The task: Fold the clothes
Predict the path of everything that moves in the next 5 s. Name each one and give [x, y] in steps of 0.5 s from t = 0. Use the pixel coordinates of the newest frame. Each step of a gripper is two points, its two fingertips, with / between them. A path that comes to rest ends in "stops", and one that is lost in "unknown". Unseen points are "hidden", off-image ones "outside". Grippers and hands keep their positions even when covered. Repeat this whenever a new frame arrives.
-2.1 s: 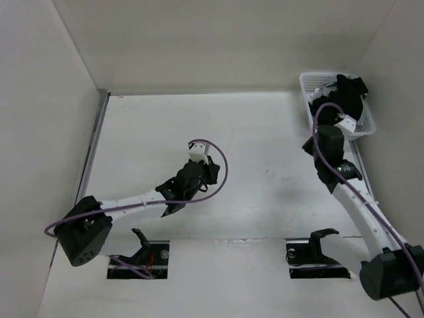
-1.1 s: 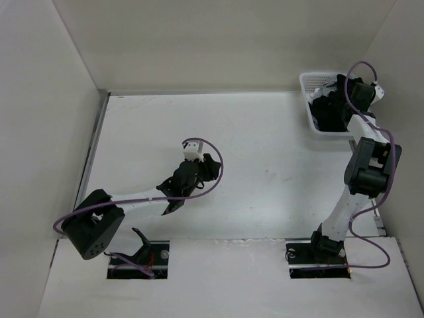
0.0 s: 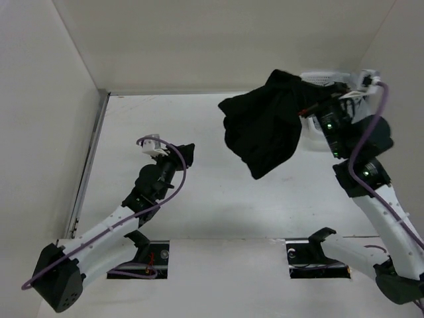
black tank top: [264, 123] [235, 160] [229, 168] [229, 168] [223, 166] [198, 166] [186, 166] [185, 166] [214, 144] [219, 160] [206, 151]
robot's left gripper: [184, 145]/[192, 144] [177, 160]/[184, 157] [192, 176]/[200, 174] [194, 177]/[201, 176] [195, 162]/[197, 162] [158, 114]/[160, 113] [167, 117]/[168, 117] [160, 116]/[161, 115] [154, 103]/[155, 102] [106, 99]/[108, 98] [143, 93]/[145, 92]
robot's right gripper: [291, 77]/[291, 77] [236, 132]/[243, 134] [235, 182]/[243, 182] [224, 195]/[228, 195] [226, 179]/[226, 179] [275, 118]/[275, 118] [227, 184]/[238, 184] [222, 174]/[224, 174] [241, 138]/[241, 138] [284, 140]/[284, 140] [247, 113]/[247, 113]

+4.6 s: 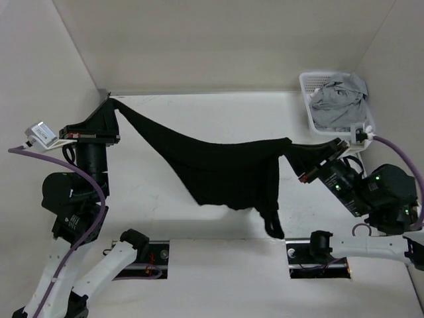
black tank top: [219, 167] [207, 139] [214, 109] [229, 142] stops
robot's left gripper: [109, 99]/[110, 98] [149, 87]/[151, 86] [141, 118]/[144, 117] [154, 168]/[161, 163] [158, 167]/[164, 162] [165, 168]/[171, 163] [167, 169]/[173, 164] [165, 169]/[171, 165] [166, 167]/[171, 163] [167, 167]/[173, 163] [165, 164]/[170, 160]
robot's right gripper: [279, 142]/[279, 142] [244, 99]/[244, 99] [249, 138]/[249, 138] [256, 161]/[256, 161] [234, 131]/[239, 132] [235, 132]/[239, 133] [234, 133]/[238, 134] [234, 133]/[240, 133] [238, 134]/[238, 134] [241, 136]/[241, 136] [236, 220]/[236, 220]

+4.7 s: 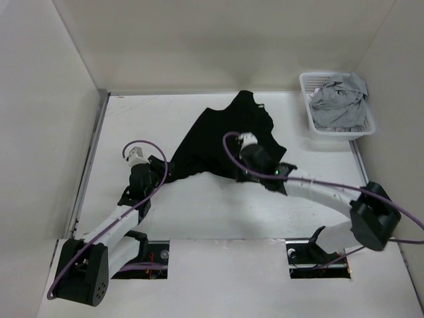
black tank top: [229, 142] [226, 146] [223, 151] [221, 155] [230, 146] [230, 146] [230, 146] [226, 146] stops
robot's left gripper: [168, 167]/[173, 163] [157, 165]/[162, 161] [162, 173]/[166, 170] [161, 173]/[165, 170] [166, 184]/[173, 180] [171, 189]/[177, 186] [173, 186]/[175, 186] [159, 176]/[160, 175] stops
robot's right gripper: [232, 173]/[232, 173] [246, 218]/[253, 216] [264, 175]/[269, 177] [258, 147]/[258, 147] [266, 126]/[273, 130] [270, 159]/[276, 163] [273, 167]/[281, 171] [267, 183]/[274, 187] [261, 193]/[268, 196] [264, 195]/[267, 197] [264, 195]/[264, 195]

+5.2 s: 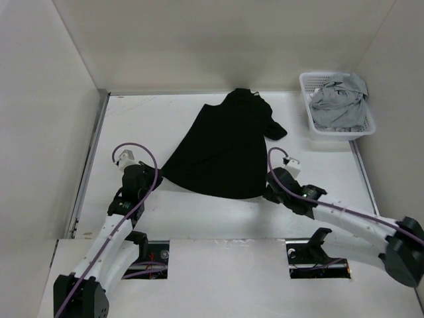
black tank top: [226, 147] [219, 132] [205, 151] [206, 100] [206, 85] [207, 130] [208, 157] [207, 143] [209, 123] stops
robot's left gripper: [161, 170]/[162, 169] [103, 102]/[103, 101] [105, 63]/[106, 62] [133, 64]/[134, 62] [113, 41]/[114, 39] [138, 153]/[139, 152] [140, 182]/[141, 181] [150, 118]/[151, 117] [152, 116]/[157, 109] [156, 154]/[161, 146] [159, 150]/[161, 147]
robot's right gripper: [264, 190]/[264, 190] [336, 107]/[336, 107] [312, 74]/[312, 74] [276, 32]/[276, 32] [297, 33]/[297, 33] [265, 173]/[265, 173] [258, 219]/[258, 219] [263, 120]/[263, 120] [259, 104]/[264, 107] [259, 144]/[261, 145] [256, 145]/[263, 149]

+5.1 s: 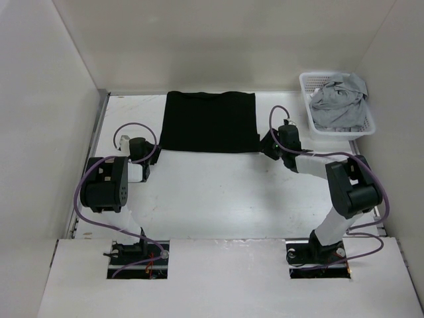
black tank top: [209, 123] [209, 123] [209, 123] [207, 136] [202, 173] [205, 180] [209, 152] [211, 163] [211, 166] [212, 166] [224, 165]
robot's left gripper: [159, 150]/[160, 146] [157, 149]/[159, 143] [158, 148]/[159, 146] [157, 147]/[158, 146] [121, 123]/[122, 122] [145, 134]/[145, 132] [154, 117]/[154, 115] [152, 146]/[153, 145] [148, 173]/[150, 168] [165, 166]/[169, 162] [189, 159]/[193, 156]
robot's right gripper: [256, 146]/[262, 150] [256, 149]/[262, 153] [257, 150]/[259, 151] [260, 143]/[260, 143] [281, 137]/[281, 137] [268, 132]/[268, 132] [264, 117]/[264, 117] [269, 152]/[269, 152] [265, 178]/[272, 182] [259, 168]/[262, 170] [275, 153]/[275, 153]

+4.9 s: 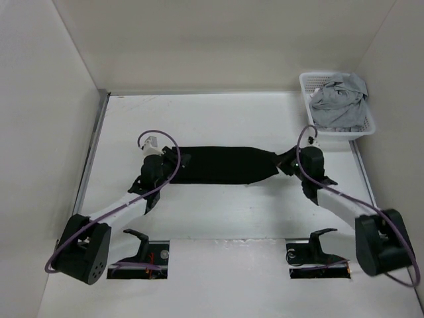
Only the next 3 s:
robot's left gripper: [185, 158]/[189, 155] [190, 156]/[194, 154] [172, 154]/[176, 150] [205, 160]/[207, 159] [168, 169]/[178, 163] [173, 172]/[184, 167] unknown
robot's right gripper: [271, 157]/[271, 157] [249, 138]/[249, 138] [196, 159]/[203, 158] [229, 157]/[229, 157] [269, 160]/[280, 163] [281, 166]/[291, 172] unknown

